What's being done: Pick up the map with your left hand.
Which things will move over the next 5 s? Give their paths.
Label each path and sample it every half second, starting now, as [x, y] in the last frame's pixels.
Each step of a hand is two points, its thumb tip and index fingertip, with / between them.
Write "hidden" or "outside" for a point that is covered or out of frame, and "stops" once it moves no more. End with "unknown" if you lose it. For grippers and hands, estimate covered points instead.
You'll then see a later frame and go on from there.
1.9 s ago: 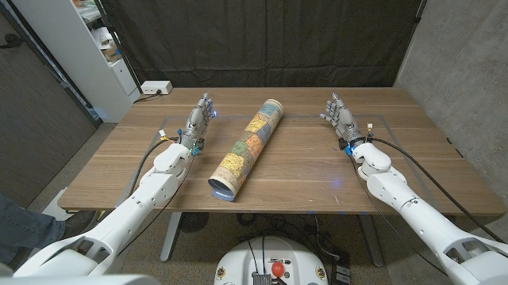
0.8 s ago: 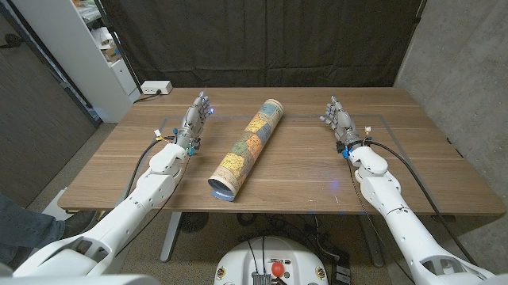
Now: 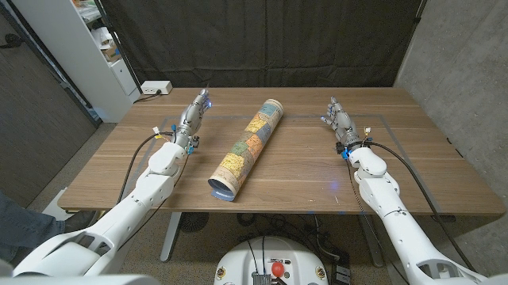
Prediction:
left robot hand: [204, 95]/[206, 89] [207, 93]/[210, 87] [210, 92]/[212, 87] [212, 91]/[213, 86] [215, 90]/[214, 85] [219, 92]/[218, 85] [224, 94]/[221, 85] [227, 97]/[223, 84] [227, 97]/[222, 83] stops
right robot hand: [321, 119]/[332, 97] [322, 118]/[333, 97] [323, 117]/[334, 97] [324, 116]/[335, 96] [325, 116]/[336, 95] [325, 115]/[336, 94] [326, 115]/[337, 95] [327, 115]/[338, 94] [328, 114]/[340, 93] stops

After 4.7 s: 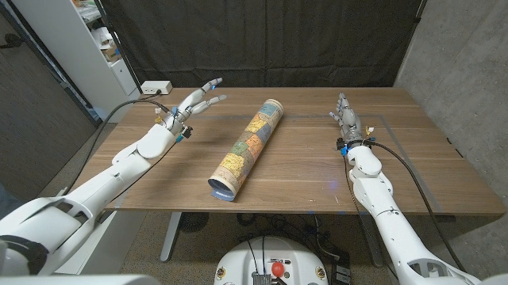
left robot hand: [226, 97]/[221, 80] [226, 99]/[221, 80] [225, 102]/[221, 80] [225, 105]/[221, 81] [226, 107]/[223, 81] [227, 110]/[227, 82] [227, 114]/[229, 85] [227, 117]/[231, 88] [227, 121]/[233, 92] [228, 126]/[237, 96] [227, 128]/[240, 99]

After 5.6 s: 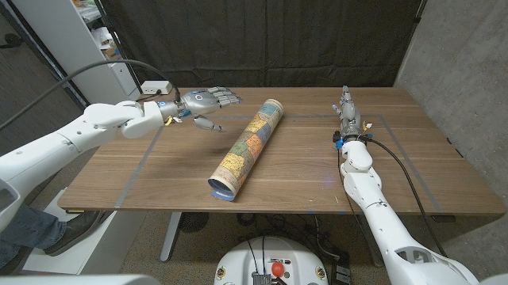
left robot hand: [221, 131]/[240, 101] [224, 131]/[246, 102] [227, 132]/[252, 103] [229, 134]/[256, 105] [233, 137]/[260, 108] [232, 139]/[264, 112] [231, 139]/[265, 116] [231, 139]/[265, 119] [229, 141]/[264, 122] [228, 142]/[264, 126] [229, 146]/[265, 131]
right robot hand: [333, 105]/[345, 86] [334, 105]/[346, 86] [334, 105]/[347, 86] [334, 105]/[348, 86] [337, 105]/[352, 86] [341, 105]/[356, 86] [345, 105]/[361, 87] [347, 106]/[364, 88] stops

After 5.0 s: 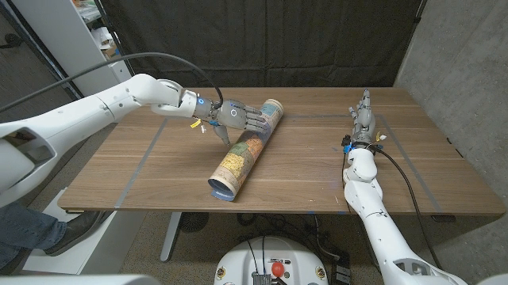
rolled colorful map: [249, 145] [249, 145] [250, 145] [251, 146] [250, 147] [250, 147] [250, 145] [251, 142] [252, 140] [253, 138] [253, 135]
left robot hand: [229, 146]/[265, 131] [228, 148]/[265, 136] [228, 149]/[266, 139] [229, 151]/[267, 141] [231, 150]/[265, 144] [234, 148]/[262, 144] [237, 146]/[261, 140] [239, 143]/[261, 135] [241, 140]/[261, 132] [241, 138]/[262, 128] [242, 134]/[263, 125]

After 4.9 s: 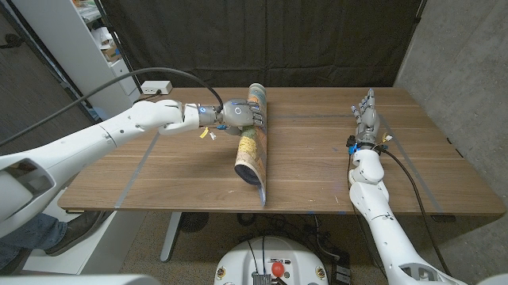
rolled colorful map: [253, 135] [255, 133] [256, 131] [257, 129] [259, 127] [259, 123] [260, 119] [262, 112] [263, 106] [264, 100] [264, 96]
left robot hand: [242, 135]/[263, 125] [243, 132]/[263, 123] [244, 129]/[264, 121] [245, 126]/[265, 119] [245, 123]/[266, 116] [245, 120]/[266, 112] [244, 116]/[266, 107] [244, 111]/[266, 101] [244, 106]/[266, 95] [243, 100]/[265, 87] [242, 95]/[264, 82]
right robot hand: [352, 107]/[371, 89] [353, 105]/[372, 88] [354, 103]/[373, 86] [355, 102]/[374, 84] [354, 101]/[373, 83] [353, 100]/[372, 82] [354, 98]/[374, 80] [354, 98]/[373, 80] [353, 97]/[372, 79] stops

